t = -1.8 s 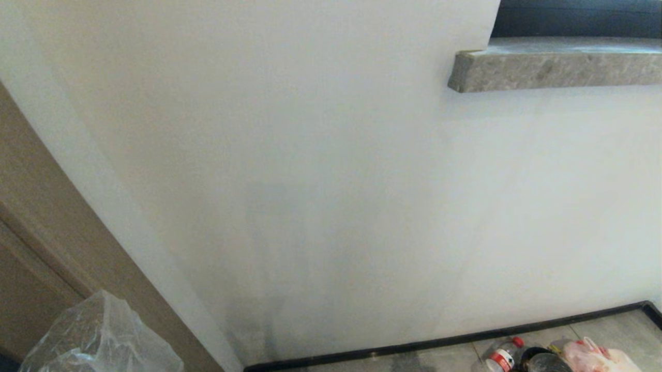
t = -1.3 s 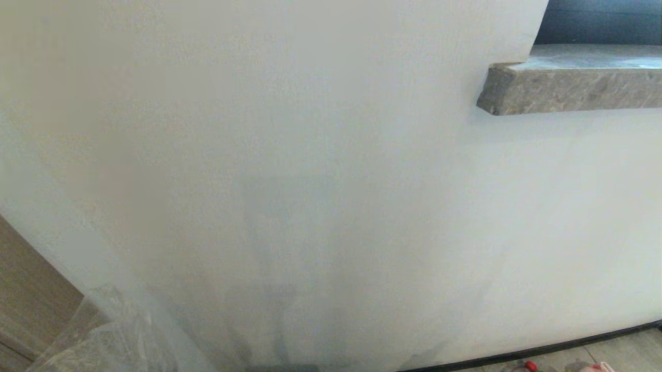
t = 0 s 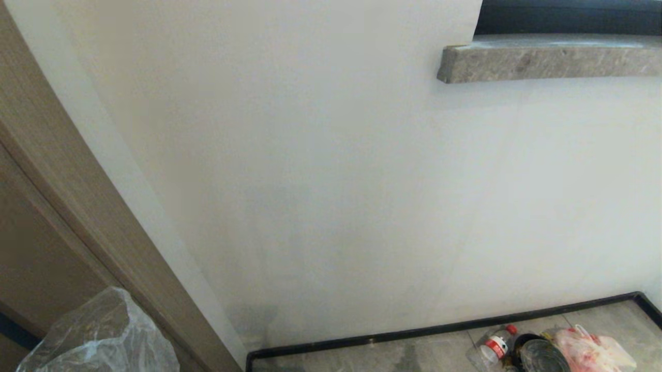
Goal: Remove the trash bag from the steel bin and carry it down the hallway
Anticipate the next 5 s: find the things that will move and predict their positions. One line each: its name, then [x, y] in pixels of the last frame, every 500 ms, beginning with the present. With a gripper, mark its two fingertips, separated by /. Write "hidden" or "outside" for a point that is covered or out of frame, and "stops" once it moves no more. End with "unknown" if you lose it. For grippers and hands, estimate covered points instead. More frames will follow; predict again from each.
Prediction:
translucent plastic trash bag: [101, 343] [105, 345] [101, 344] [102, 344] [100, 345] [103, 344] [104, 346] [105, 345] [106, 346] [110, 348] [121, 349]

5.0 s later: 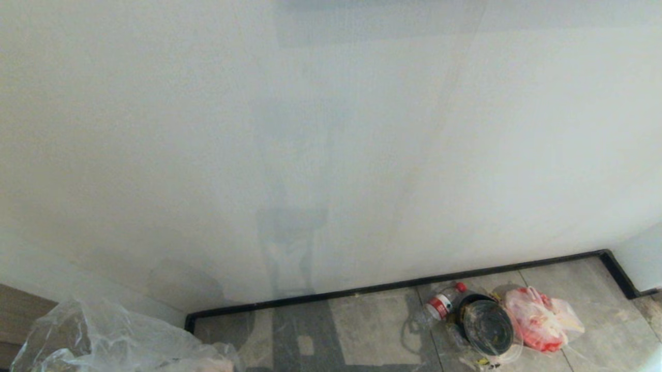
translucent plastic trash bag: [121, 349] [123, 350] [125, 350] [126, 349] [121, 349] [116, 345] [135, 337] [167, 326] [183, 312] [211, 311] [234, 314]
robot's left gripper: outside outside outside outside outside outside outside [85, 367]/[87, 367] [148, 305]/[150, 304] [184, 307]/[186, 306] [220, 322]/[222, 321]

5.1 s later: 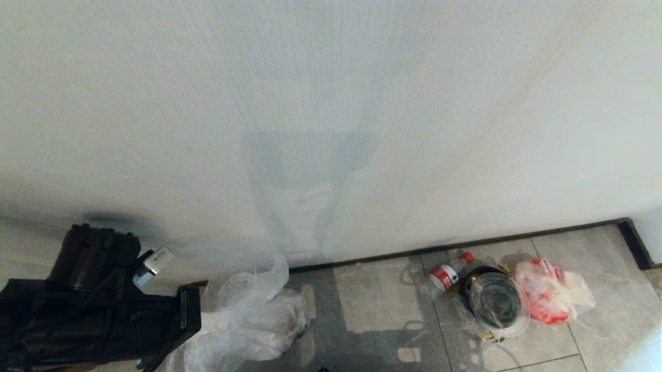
translucent plastic trash bag: [240, 315] [255, 315] [270, 315] [278, 316] [288, 317] [327, 320] [346, 325] stops
robot's left gripper: [227, 321]/[229, 320] [250, 324]/[252, 323] [266, 319]/[267, 318] [269, 320]/[271, 319] [264, 324]/[276, 316] [256, 329]/[286, 309] [264, 338]/[294, 323] [269, 345]/[271, 344] [256, 341]/[258, 341] outside outside

